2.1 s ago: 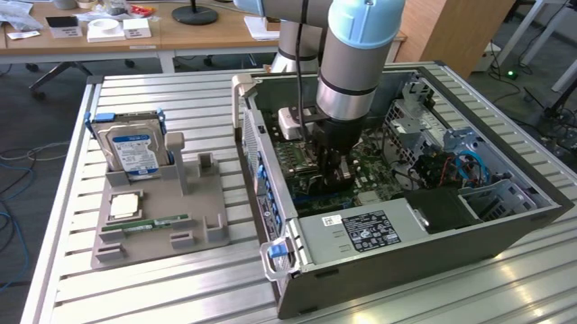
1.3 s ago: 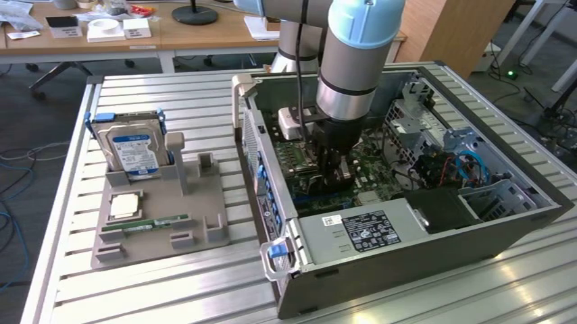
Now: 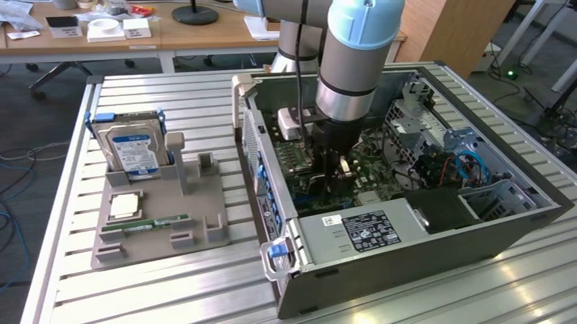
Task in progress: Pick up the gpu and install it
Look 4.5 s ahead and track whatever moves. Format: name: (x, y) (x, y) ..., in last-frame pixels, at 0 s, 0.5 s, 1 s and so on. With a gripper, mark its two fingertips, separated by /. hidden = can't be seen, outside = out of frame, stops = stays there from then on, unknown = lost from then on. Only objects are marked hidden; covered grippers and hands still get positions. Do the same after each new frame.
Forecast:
black robot gripper: (335, 195)/(322, 170) (335, 195)/(322, 170) (335, 195)/(322, 170) (335, 195)/(322, 170) (337, 191)/(322, 167) (338, 186)/(323, 162) (340, 180)/(324, 156) (342, 176)/(325, 151) (343, 171)/(326, 147) (344, 169)/(326, 145)

